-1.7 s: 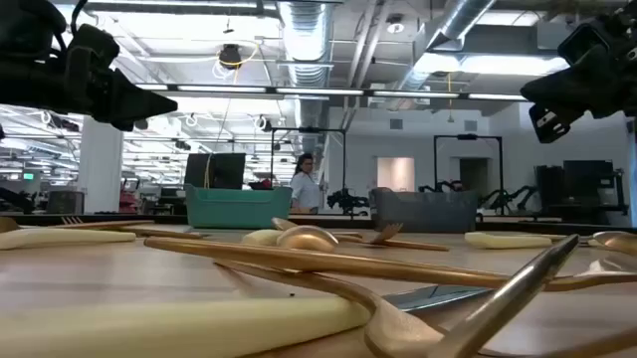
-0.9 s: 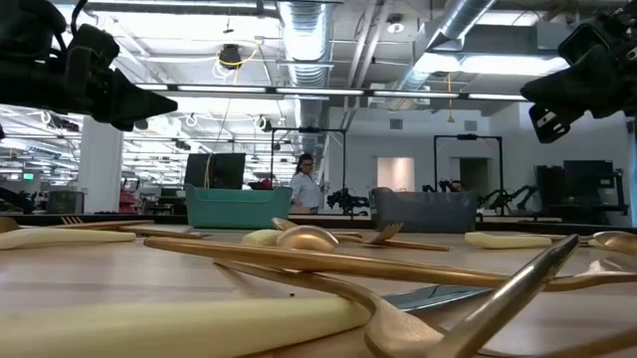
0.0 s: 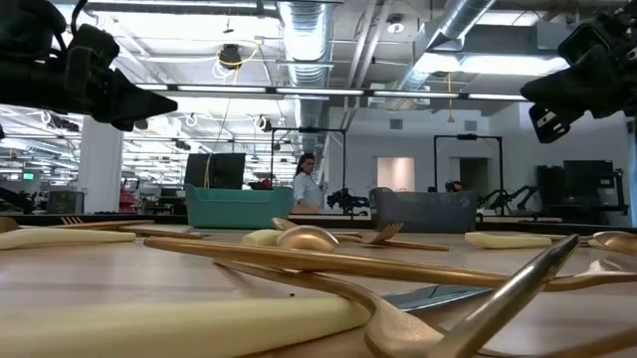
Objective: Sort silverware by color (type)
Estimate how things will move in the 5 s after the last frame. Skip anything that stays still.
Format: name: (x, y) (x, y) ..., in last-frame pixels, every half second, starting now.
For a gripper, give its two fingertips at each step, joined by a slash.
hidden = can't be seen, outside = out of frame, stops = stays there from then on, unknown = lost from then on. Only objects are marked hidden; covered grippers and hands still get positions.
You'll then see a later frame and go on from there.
robot's right gripper: (528, 95)/(524, 99) (528, 95)/(524, 99) (528, 95)/(524, 99) (528, 95)/(523, 99) (513, 27)/(510, 28) (516, 17)/(513, 20) (493, 84)/(492, 87) (493, 124)/(494, 126) (500, 156)/(503, 157) (505, 201)/(508, 202) (485, 160)/(488, 161)

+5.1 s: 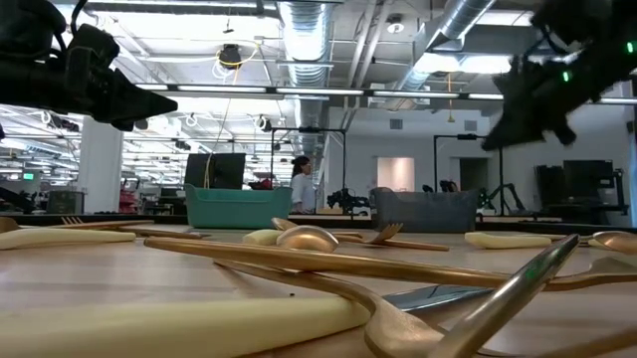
knife with pale yellow handle: (600, 240) (600, 240) (600, 240) (601, 240) (603, 240) (587, 209) (486, 173) (435, 191) (428, 213) stops
robot's left gripper: (176, 108)/(176, 108) (176, 108)/(176, 108) (176, 106)/(176, 106) (173, 136)/(173, 136) (177, 146)/(177, 146) (177, 146)/(177, 146) (176, 147)/(176, 147) (178, 143)/(178, 143) (180, 132)/(180, 132) (191, 111)/(191, 111) (213, 131)/(213, 127)
robot's right gripper: (482, 146)/(484, 147) (540, 192)/(550, 194) (553, 217)/(563, 217) (590, 226)/(598, 225) (613, 258)/(623, 255) (573, 207)/(574, 207) (435, 146)/(435, 145) (420, 176)/(420, 170) (425, 138)/(429, 137) (505, 181)/(493, 181) (537, 205)/(519, 207)

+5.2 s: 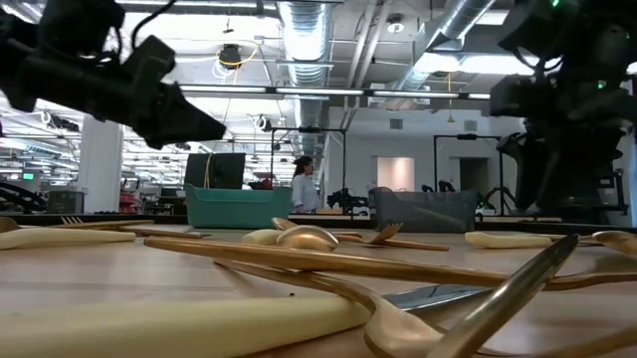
knife with pale yellow handle: (526, 241) (482, 183) (439, 125) (396, 68) (385, 66) (378, 65) (368, 71) (378, 82) (390, 117) (381, 169) (371, 221)
robot's left gripper: (226, 138)/(228, 134) (263, 147)/(266, 146) (301, 114)/(304, 111) (361, 98)/(365, 92) (382, 91)/(389, 85) (382, 93)/(387, 90) (382, 100)/(382, 100) (364, 159)/(364, 159) (346, 171)/(346, 171) (343, 173)/(343, 173) (344, 167)/(344, 167)
robot's right gripper: (540, 211)/(520, 211) (543, 262)/(529, 257) (435, 161)/(436, 161) (390, 65)/(392, 68) (380, 58)/(382, 62) (372, 55)/(373, 59) (368, 54)/(370, 59) (385, 79)/(387, 82) (431, 104)/(433, 106) (434, 125)/(439, 129) (398, 162)/(403, 162)

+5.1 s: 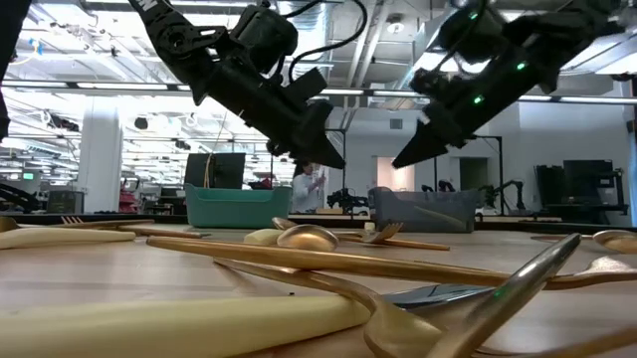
knife with pale yellow handle: (369, 232) (369, 232) (422, 235) (475, 239) (474, 238) (468, 228) (448, 189) (426, 143) (428, 212) stops
robot's left gripper: (341, 167)/(341, 167) (318, 182)/(321, 183) (310, 185)/(313, 187) (318, 181)/(320, 183) (320, 177)/(323, 179) (305, 185)/(307, 188) (297, 148)/(299, 149) (270, 144)/(272, 143) (272, 145)/(276, 141) (300, 162)/(304, 160) (226, 171)/(231, 168)
robot's right gripper: (391, 169)/(396, 168) (354, 201)/(357, 197) (410, 232)/(412, 230) (453, 186)/(443, 184) (482, 238)/(457, 233) (477, 242)/(471, 241) (423, 154)/(422, 154) (424, 151)/(426, 150) (417, 141)/(422, 144) (421, 136)/(420, 144) (403, 127)/(402, 135)

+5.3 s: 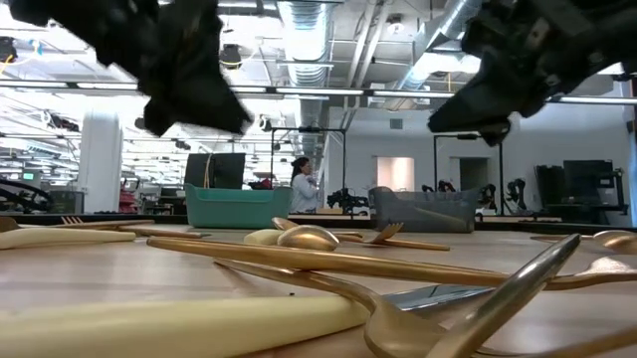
gold spoon: (350, 238) (350, 238) (350, 238) (345, 222) (340, 205) (309, 188) (261, 169) (237, 172) (229, 188) hidden hidden
gold fork: (372, 237) (372, 237) (372, 237) (384, 235) (395, 233) (408, 233) (421, 234) (426, 235) stops
gold spoon: (313, 239) (313, 239) (313, 239) (313, 235) (313, 232) (320, 233) (332, 236) stops
knife with pale yellow handle: (271, 239) (271, 239) (271, 239) (273, 238) (276, 238) (279, 238) (283, 238) stops
robot's left gripper: (250, 124)/(257, 114) (292, 159)/(302, 152) (278, 209)/(290, 208) (271, 224)/(280, 223) (291, 208)/(291, 208) (245, 127)/(245, 127) (214, 138)/(214, 138) (202, 130)/(202, 130) (203, 153)/(205, 154) (235, 132)/(245, 131) (275, 93)/(283, 85)
robot's right gripper: (434, 124)/(433, 129) (433, 161)/(433, 164) (442, 144)/(443, 147) (443, 142)/(444, 146) (454, 146)/(455, 149) (472, 138)/(471, 142) (472, 109)/(471, 114) (478, 79)/(478, 84) (493, 78)/(492, 83) (544, 169)/(546, 171) (579, 211)/(582, 212)

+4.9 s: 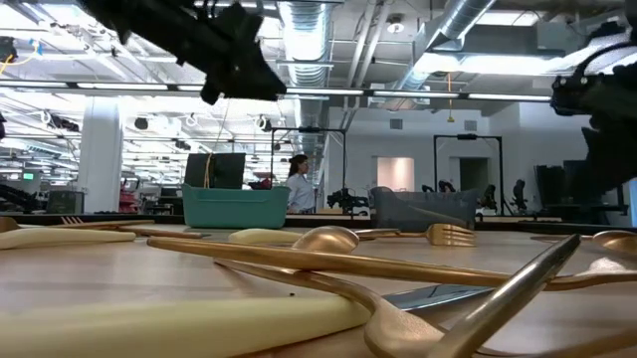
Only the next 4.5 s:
gold spoon: (599, 240) (584, 238) (556, 237) (545, 239) (546, 239) (526, 195) (458, 93) (365, 34) (351, 29) (343, 27)
gold fork: (426, 235) (426, 235) (423, 235) (418, 236) (417, 236) (409, 235) (398, 235) stops
robot's left gripper: (278, 95)/(285, 89) (287, 126)/(297, 120) (343, 116)/(352, 104) (354, 114)/(363, 105) (339, 112)/(347, 106) (333, 119)/(342, 112) (355, 88)/(363, 77) (356, 54)/(365, 46) (345, 70)/(355, 64) (345, 41)/(345, 41)
robot's right gripper: (574, 203)/(577, 204) (573, 250)/(592, 247) (450, 146)/(450, 147) (490, 163)/(487, 164) (567, 258)/(555, 251) (509, 200)/(509, 199) (420, 61)/(421, 62) (352, 31)/(354, 34) (343, 19)/(344, 22) (345, 8)/(348, 12)

